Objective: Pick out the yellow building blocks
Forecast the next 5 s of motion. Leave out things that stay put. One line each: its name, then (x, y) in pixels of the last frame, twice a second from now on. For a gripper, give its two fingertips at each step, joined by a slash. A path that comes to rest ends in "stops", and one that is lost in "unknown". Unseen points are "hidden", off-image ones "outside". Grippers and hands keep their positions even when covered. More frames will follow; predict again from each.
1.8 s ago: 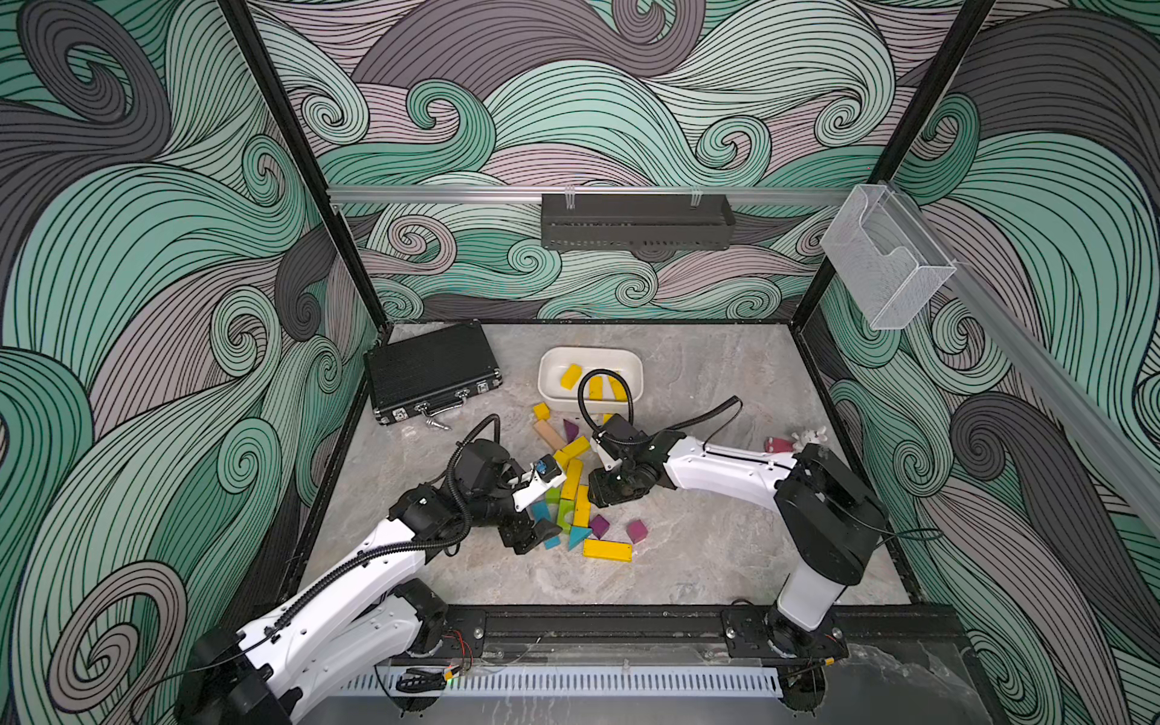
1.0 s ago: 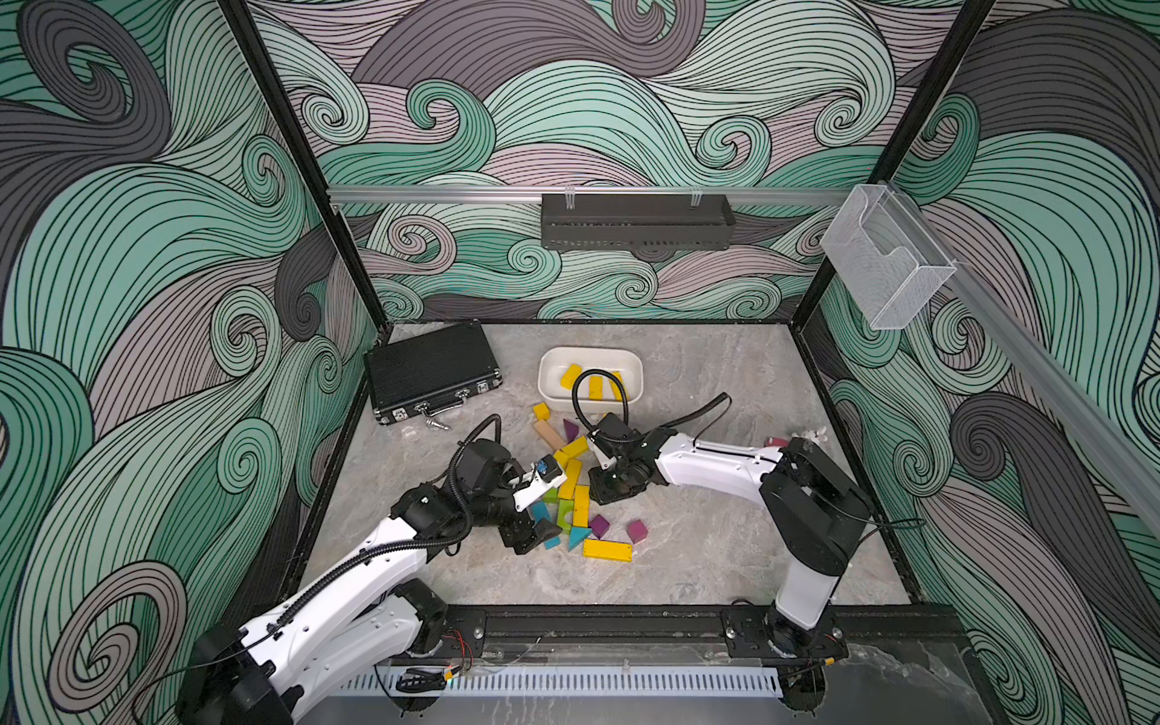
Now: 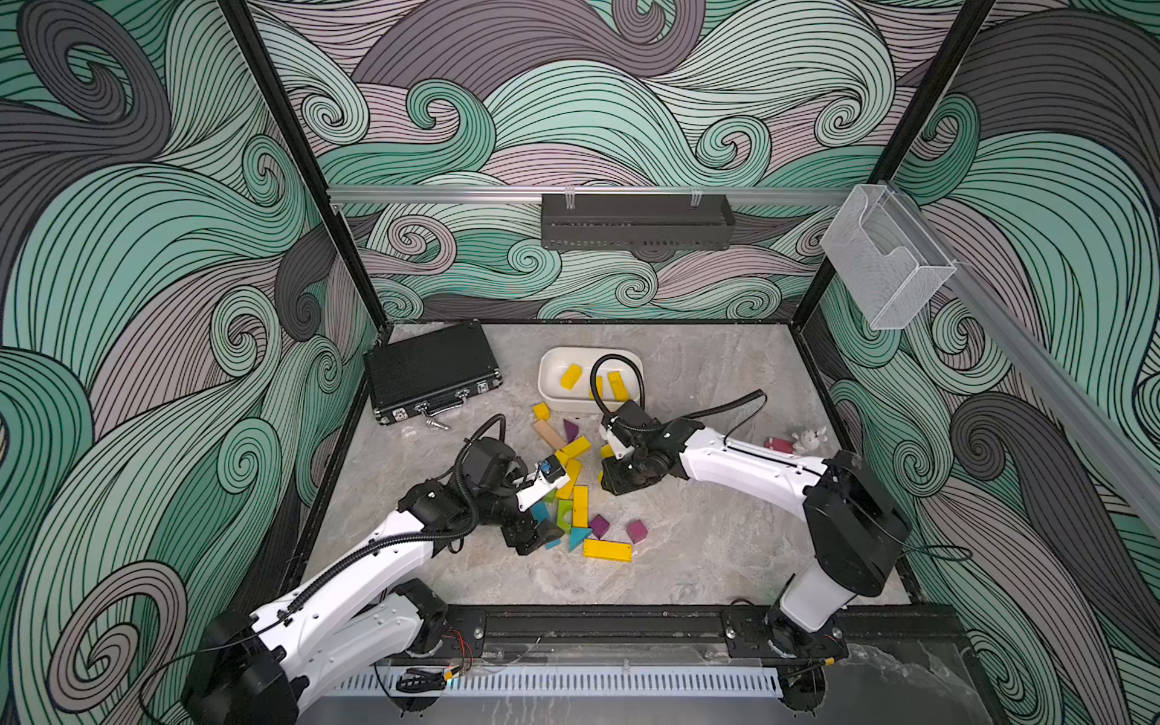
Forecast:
robot's left gripper: (543, 494)/(561, 532) (539, 439)/(567, 471) (544, 415)/(573, 451) (549, 417)/(576, 455) (551, 420)/(577, 459) (550, 412)/(578, 447) (534, 418)/(569, 445) (507, 451)/(546, 468) (499, 489)/(539, 493) (503, 504)/(538, 503) (503, 493)/(541, 504)
robot's right gripper: (605, 484)/(617, 481) (597, 407)/(608, 405) (584, 388)/(594, 388) (578, 388)/(592, 388) (578, 386)/(592, 386) (579, 359)/(595, 359) (591, 375)/(608, 373) (596, 415)/(614, 410) (616, 456)/(635, 450) (645, 507)/(665, 501) (624, 525)/(641, 512)

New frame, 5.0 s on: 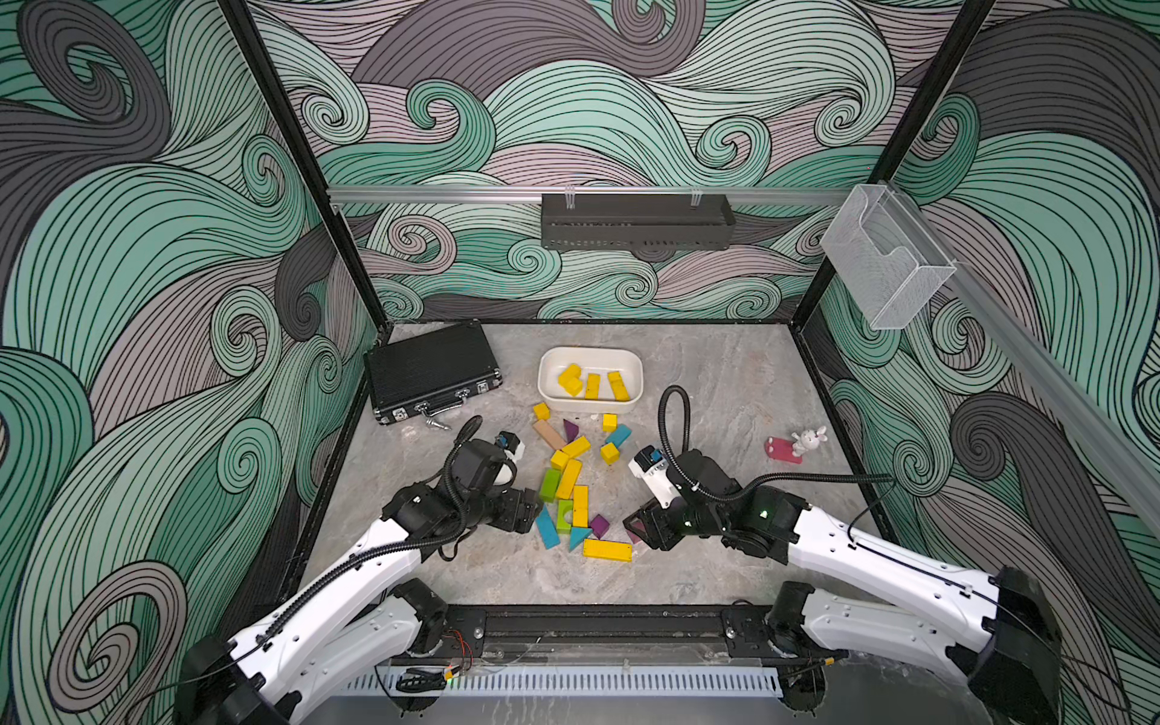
long yellow block: (607, 549) (607, 549) (607, 549) (607, 549) (607, 549) (607, 549) (607, 549) (608, 549) (611, 535) (613, 472) (614, 409)
robot's left gripper: (503, 493)/(541, 504) (523, 481)/(550, 515) (509, 479)/(531, 521) (510, 498)/(521, 547) (516, 504)/(524, 555) (525, 500)/(536, 547) (520, 491)/(534, 537) (512, 484)/(528, 528) (508, 476)/(526, 518) (507, 454)/(529, 494) (515, 403)/(545, 431)
robot's right gripper: (624, 525)/(641, 512) (615, 530)/(627, 504) (630, 538)/(635, 506) (638, 546)/(637, 517) (624, 547)/(624, 520) (613, 560)/(612, 533) (606, 562)/(605, 541) (610, 561)/(609, 546) (615, 554)/(614, 539) (616, 502)/(619, 487) (612, 415)/(621, 406)

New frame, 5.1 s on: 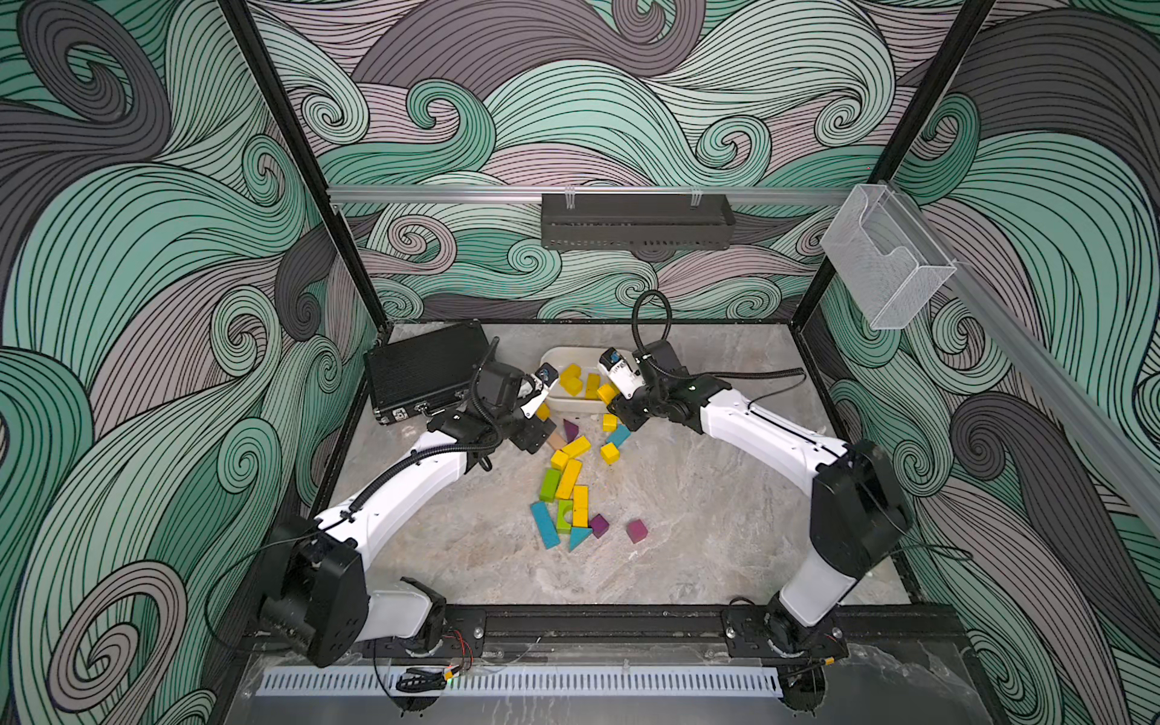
long yellow block: (614, 397) (604, 372) stops
robot's left gripper: (521, 398)/(551, 425) (527, 405)/(556, 433) (529, 407)/(557, 436) (532, 408)/(559, 438) (531, 402)/(559, 432) (526, 392)/(559, 420) (518, 416)/(553, 434) (513, 448)/(548, 461) (531, 458)/(561, 470) (528, 461)/(557, 474) (551, 456)/(576, 467)
robot's right gripper: (609, 408)/(618, 400) (600, 377)/(608, 370) (599, 377)/(607, 369) (597, 381)/(611, 369) (589, 363)/(604, 349) (577, 369)/(593, 353) (592, 400)/(609, 386) (612, 456)/(630, 447) (618, 461)/(636, 452) (628, 474)/(646, 463) (661, 477)/(680, 468)

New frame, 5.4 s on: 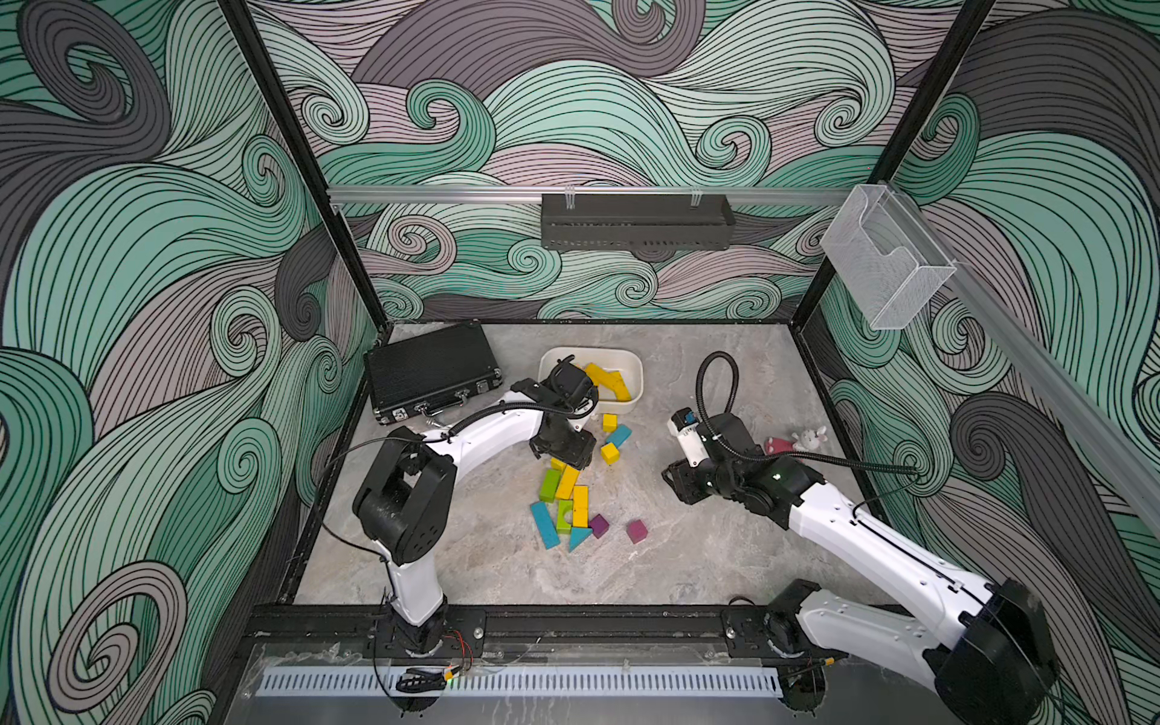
yellow cube: (609, 453) (609, 453) hidden hidden hidden hidden hidden hidden (556, 375) stops
robot's left gripper: (566, 452)/(589, 463) (593, 449)/(614, 461) (604, 442)/(623, 454) (603, 450)/(616, 460) (606, 448)/(616, 456) (604, 431)/(613, 439) (599, 390)/(609, 398) (562, 377)/(573, 382) (555, 363)/(570, 368) (553, 361)/(574, 369) (557, 355)/(578, 362)
robot's right gripper: (663, 475)/(683, 466) (671, 469)/(692, 460) (665, 472)/(686, 463) (663, 479)/(683, 471) (661, 478)/(682, 471) (663, 468)/(683, 459) (647, 454)/(667, 446) (635, 437)/(655, 428) (625, 433)/(645, 423) stops

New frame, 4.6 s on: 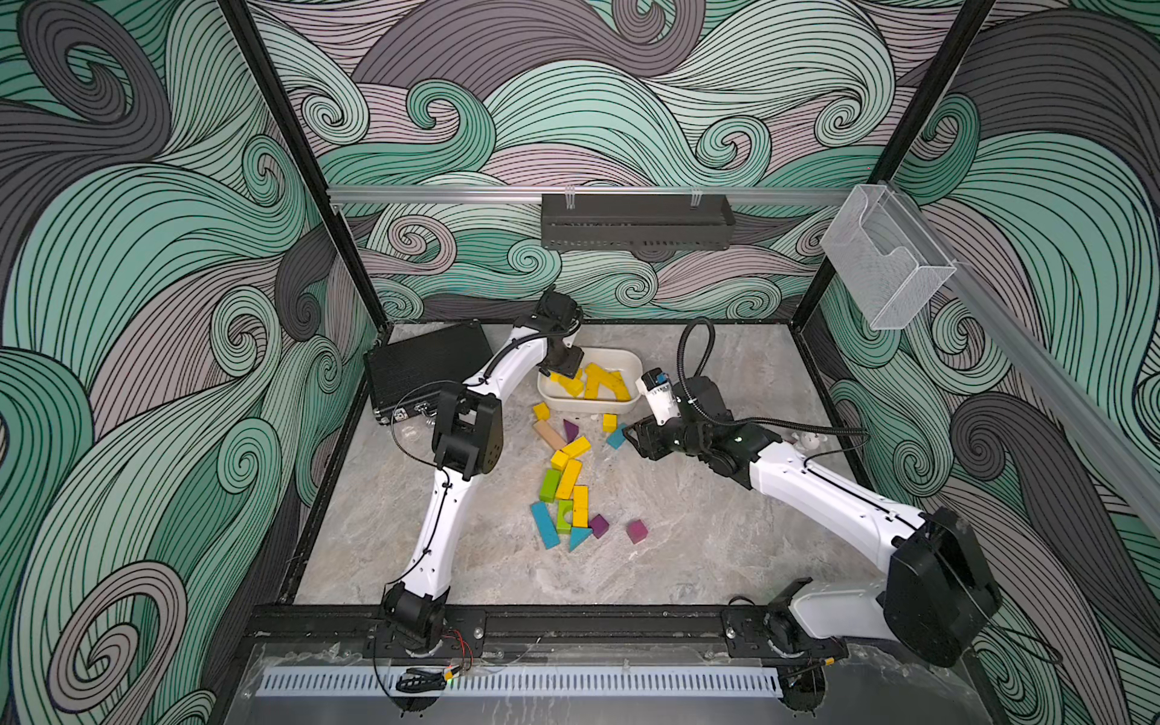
robot's left gripper: (553, 361)/(575, 369) (557, 351)/(578, 358) (540, 354)/(563, 363) (515, 418)/(539, 429) (509, 454)/(533, 464) (502, 449)/(527, 457) (491, 443)/(518, 449) stops
robot's right gripper: (623, 432)/(643, 422) (618, 426)/(638, 417) (598, 444)/(616, 436) (582, 469)/(600, 461) (574, 465)/(591, 457) (543, 435)/(561, 424) (532, 419)/(552, 409) (527, 415)/(549, 405) (528, 420)/(549, 411) stops

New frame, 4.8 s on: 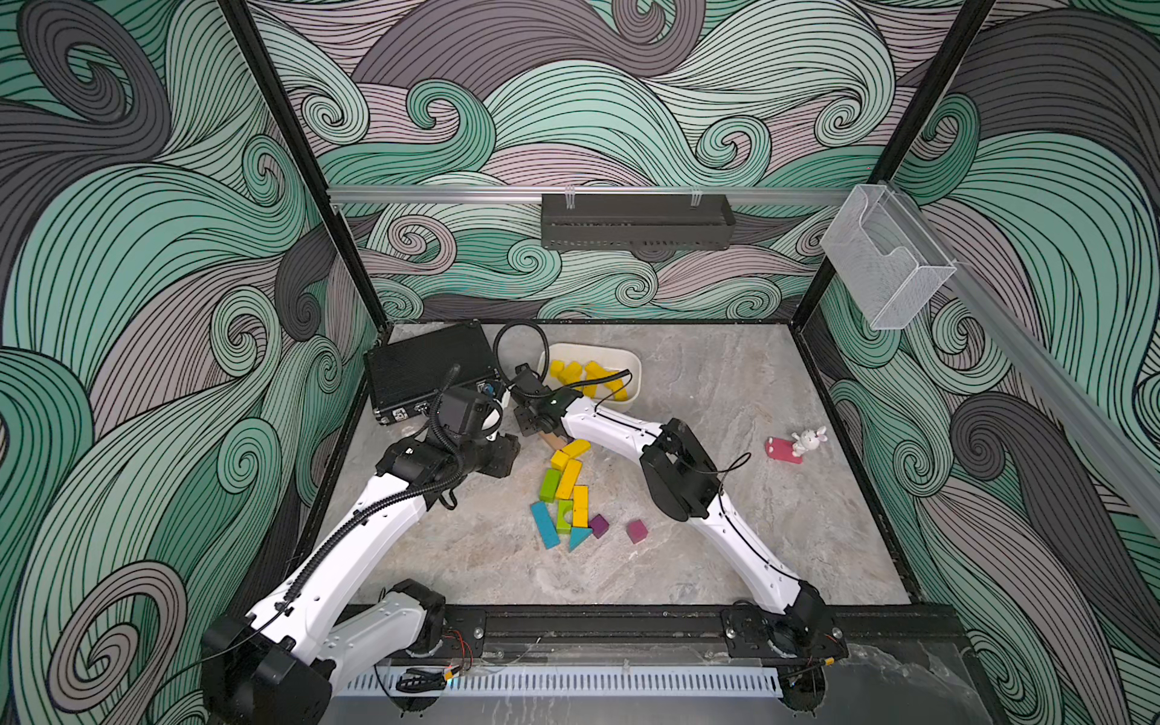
robot's left gripper: (490, 441)/(518, 448) (490, 441)/(518, 448) (480, 441)/(507, 448) (476, 436)/(503, 443) (502, 411)/(528, 417) (559, 381)/(581, 389) (583, 390)/(603, 399) (583, 394)/(603, 403) (571, 393)/(591, 402) (561, 390)/(581, 397) (559, 386)/(580, 394)
robot's right gripper: (528, 415)/(543, 409) (527, 415)/(538, 410) (514, 405)/(526, 400) (531, 408)/(542, 401) (577, 386)/(588, 380) (616, 372)/(628, 368) (634, 369)/(645, 365) (631, 373)/(642, 370) (618, 371)/(631, 368) (612, 359)/(627, 355) (604, 359)/(620, 353)

